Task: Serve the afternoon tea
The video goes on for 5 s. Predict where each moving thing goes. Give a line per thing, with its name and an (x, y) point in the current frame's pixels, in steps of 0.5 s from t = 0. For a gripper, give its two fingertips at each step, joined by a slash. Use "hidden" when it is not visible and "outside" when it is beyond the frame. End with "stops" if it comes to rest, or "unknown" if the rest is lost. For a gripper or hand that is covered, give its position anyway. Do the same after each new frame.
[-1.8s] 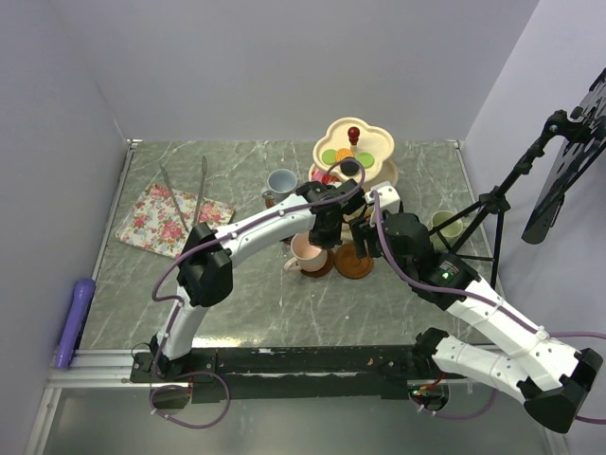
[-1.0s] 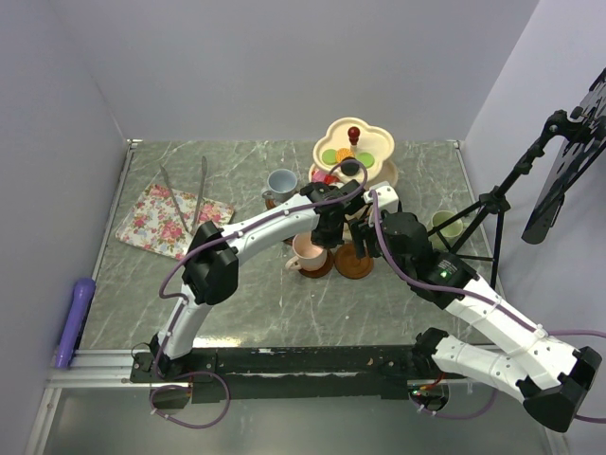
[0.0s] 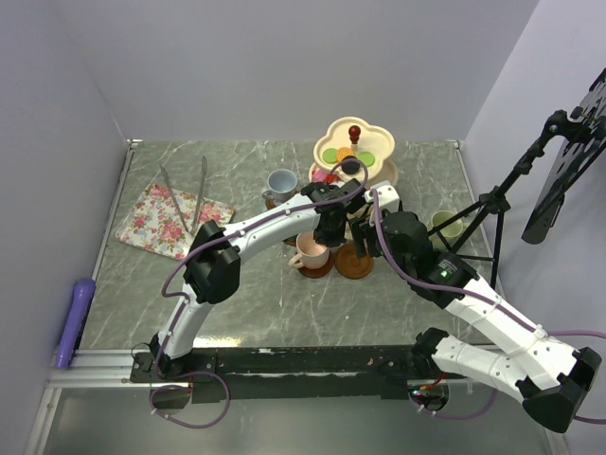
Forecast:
light green cup: (445, 230) (445, 230) (445, 230) hidden (445, 230) (445, 230) (445, 230) (440, 229) (432, 207) (403, 209) hidden
robot's left gripper: (328, 246)/(330, 246) (325, 244)/(337, 246) (316, 232)/(342, 234) (276, 209)/(305, 203) (235, 196)/(264, 184) (224, 199)/(252, 186) (219, 202)/(247, 189) (217, 205)/(245, 192) (219, 209)/(246, 196) (219, 210)/(246, 198) (217, 213)/(245, 201)
robot's right gripper: (354, 232)/(379, 221) (354, 232)/(379, 221) (365, 230)/(393, 222) (396, 222)/(417, 221) (414, 218)/(432, 219) (419, 212)/(437, 213) (419, 223)/(436, 223) (425, 224)/(425, 224) (421, 205)/(421, 205) (396, 209)/(396, 209) (378, 232)/(378, 232)

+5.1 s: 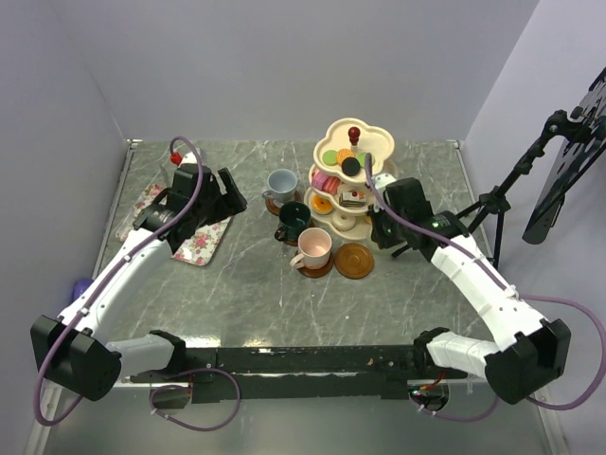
light green cup: hidden hidden (318, 271) hidden hidden (276, 304) (276, 304) (276, 304) (269, 300) (254, 284) (251, 279)
robot's left gripper: (217, 213)/(245, 201) (215, 211)/(243, 200) (184, 209)/(212, 193) (177, 224)/(205, 209) (179, 229)/(209, 218) (217, 235)/(244, 237) (272, 280)/(287, 294) (282, 317)/(290, 326) (279, 302)/(279, 302) (254, 274)/(267, 270) (230, 251)/(255, 251)
robot's right gripper: (375, 237)/(375, 237) (369, 276)/(369, 276) (312, 300)/(312, 300) (285, 322)/(285, 322) (278, 321)/(277, 317) (284, 294)/(292, 265) (329, 252)/(350, 233) (330, 246)/(353, 229) (332, 245)/(355, 228) stops

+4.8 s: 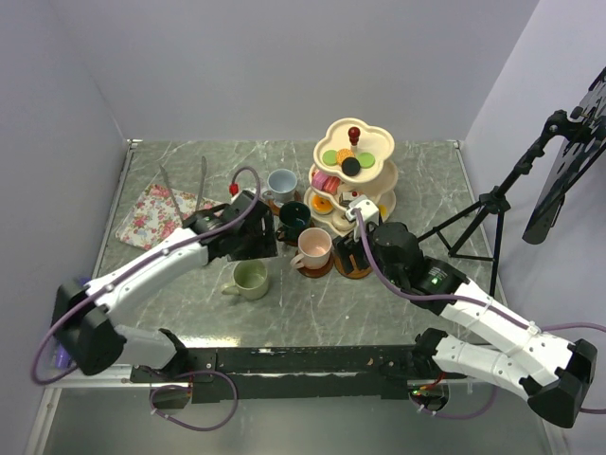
light green cup: (250, 281) (253, 277) (257, 271) (280, 258) (339, 240) (357, 239) (357, 247) (357, 254) stops
robot's left gripper: (249, 256)/(274, 253) (218, 266)/(239, 267) (243, 269)/(243, 269) (265, 255)/(266, 255) (333, 237)/(333, 237) (345, 237)/(345, 237) (341, 249)/(341, 249) (343, 253)/(344, 253) (340, 253)/(341, 253) (338, 252)/(345, 252) (335, 245)/(358, 245)
robot's right gripper: (335, 248)/(357, 232) (337, 246)/(360, 230) (339, 244)/(362, 228) (347, 228)/(373, 215) (369, 197)/(401, 193) (375, 194)/(406, 192) (375, 194)/(406, 193) (374, 195)/(405, 194) (372, 195)/(403, 194) stops

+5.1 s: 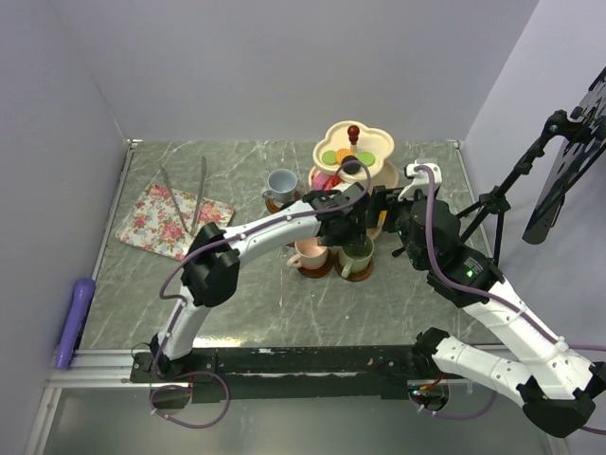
pink cup: (310, 252) (307, 255) (304, 257) (304, 257) (304, 257) (302, 258) stops
light green cup: (355, 256) (352, 277) (350, 294) stops
cream three-tier dessert stand: (352, 185) (355, 193) (358, 202) (361, 200) (364, 198) stops
brown wooden coaster: (354, 264) (351, 284) (348, 301) stops
dark brown wooden coaster: (314, 261) (311, 262) (308, 263) (308, 263) (308, 263) (306, 264) stops
robot's left gripper: (333, 245)/(358, 246) (325, 231)/(357, 236) (321, 239)/(351, 245) (331, 233)/(359, 242) (334, 233)/(360, 243) (333, 236)/(360, 247) (332, 236)/(361, 248) (335, 238)/(362, 250) (335, 240)/(363, 254) (329, 230)/(358, 245) (284, 202)/(319, 202)
robot's right gripper: (369, 196)/(403, 193) (377, 193)/(413, 189) (378, 197)/(413, 194) (378, 200)/(413, 198) (381, 201)/(415, 201) (377, 203)/(410, 203) (379, 197)/(412, 199) (378, 198)/(409, 201) (380, 199)/(410, 203) (383, 198)/(413, 202) (391, 193)/(423, 193)

